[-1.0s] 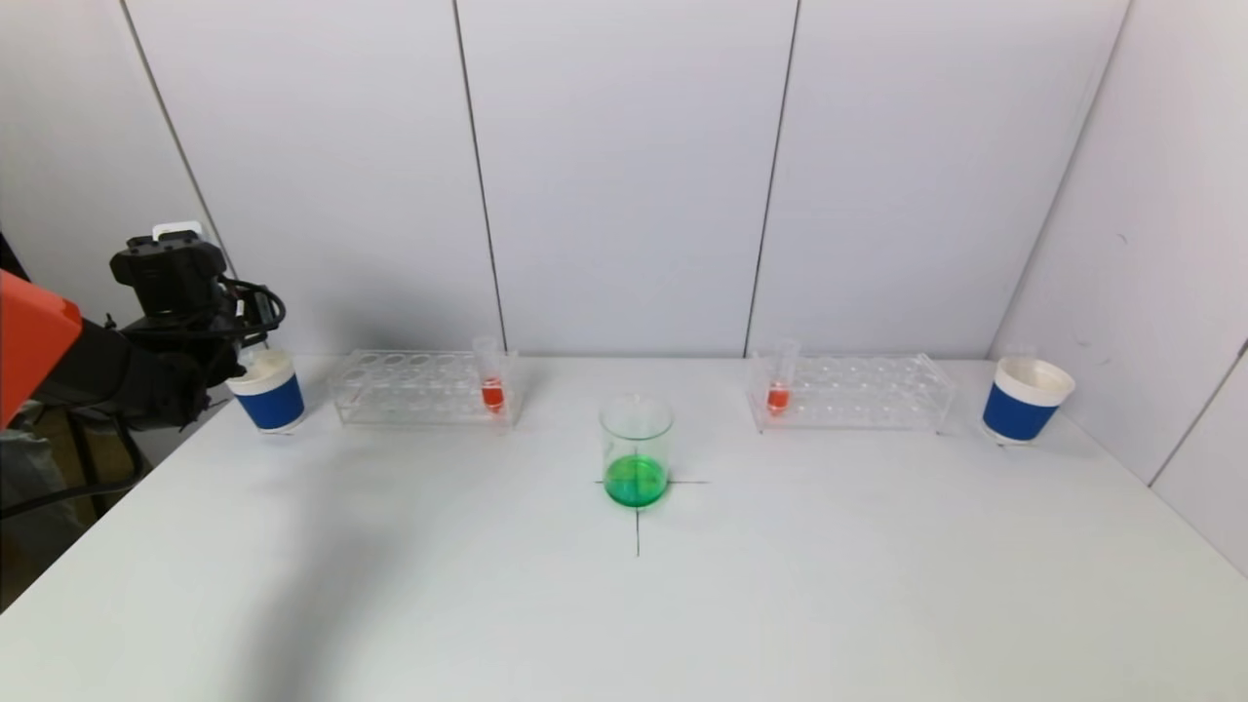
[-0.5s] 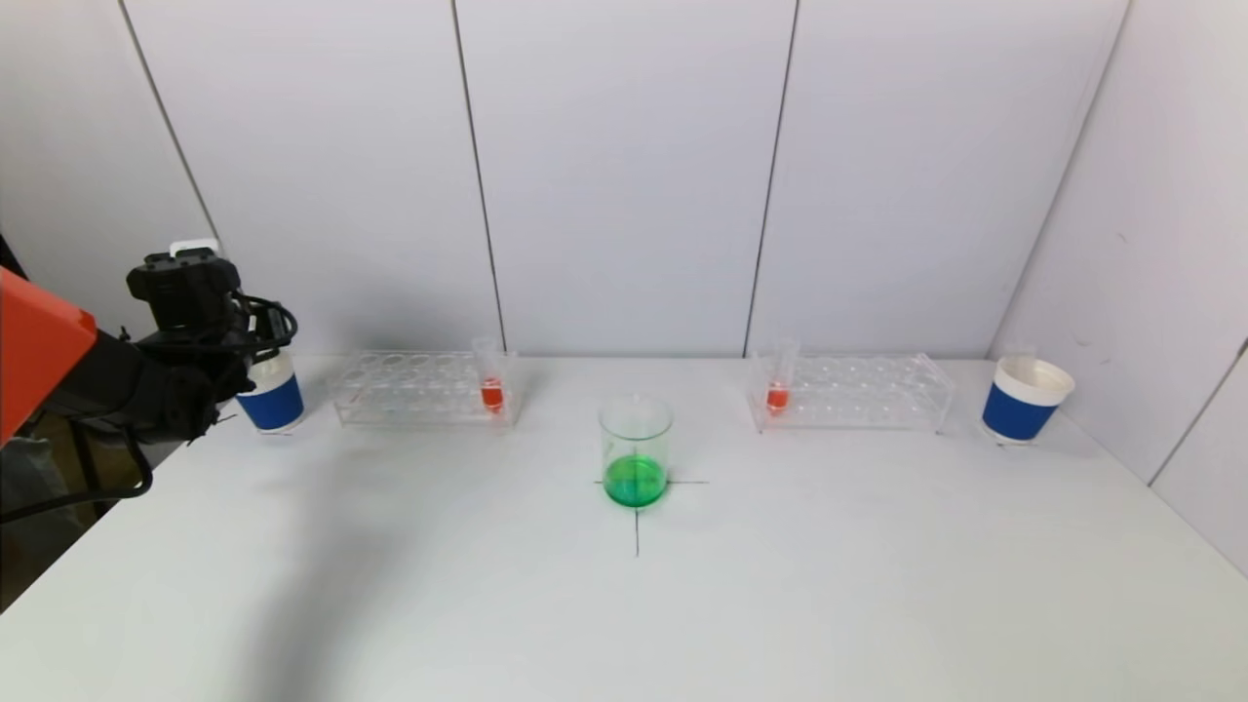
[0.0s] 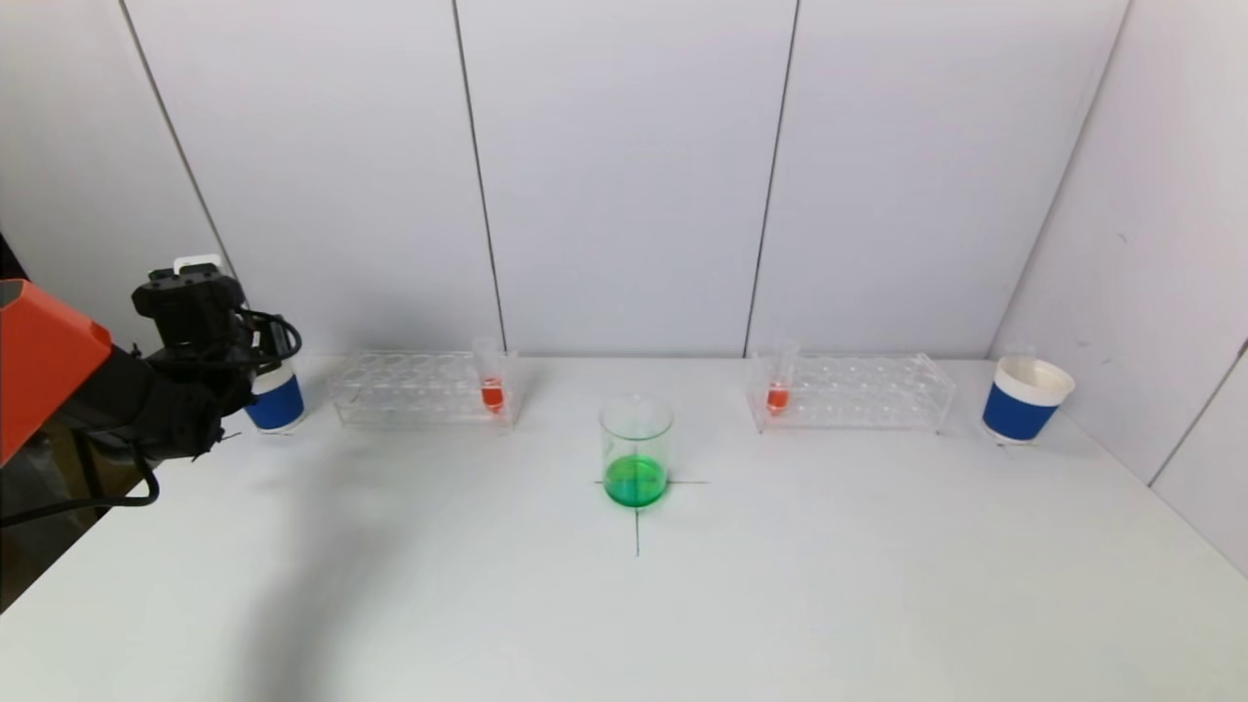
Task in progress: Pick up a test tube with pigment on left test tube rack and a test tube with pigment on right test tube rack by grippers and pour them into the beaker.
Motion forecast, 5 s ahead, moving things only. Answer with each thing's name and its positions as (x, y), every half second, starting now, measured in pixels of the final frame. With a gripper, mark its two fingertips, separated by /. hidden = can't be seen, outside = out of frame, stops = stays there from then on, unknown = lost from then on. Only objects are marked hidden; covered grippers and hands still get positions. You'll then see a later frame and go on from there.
robot's left gripper: (228, 321)/(247, 317) (233, 329)/(251, 325) (233, 329)/(252, 325) (218, 329)/(265, 319) (200, 336)/(285, 318) (217, 311)/(303, 295) (274, 269)/(364, 259) (246, 253)/(355, 248) outside/(177, 266) outside outside

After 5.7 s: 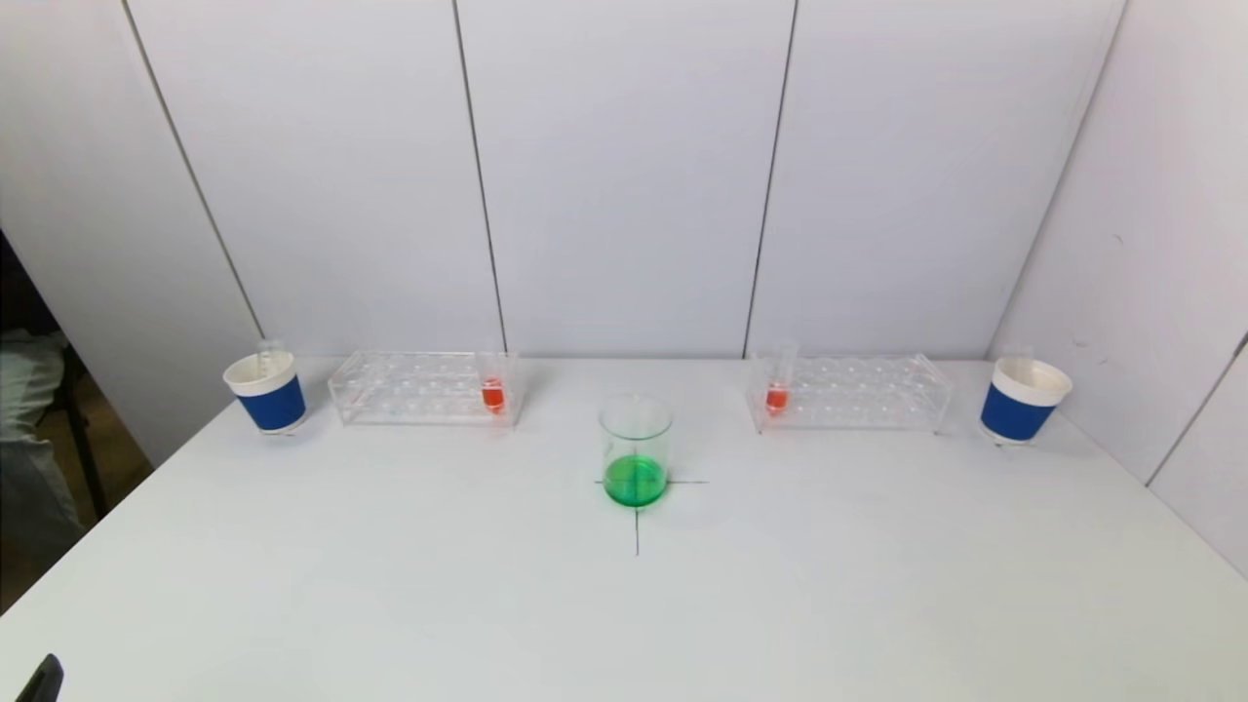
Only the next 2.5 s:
robot's left gripper: outside/(14, 661) outside outside outside stops

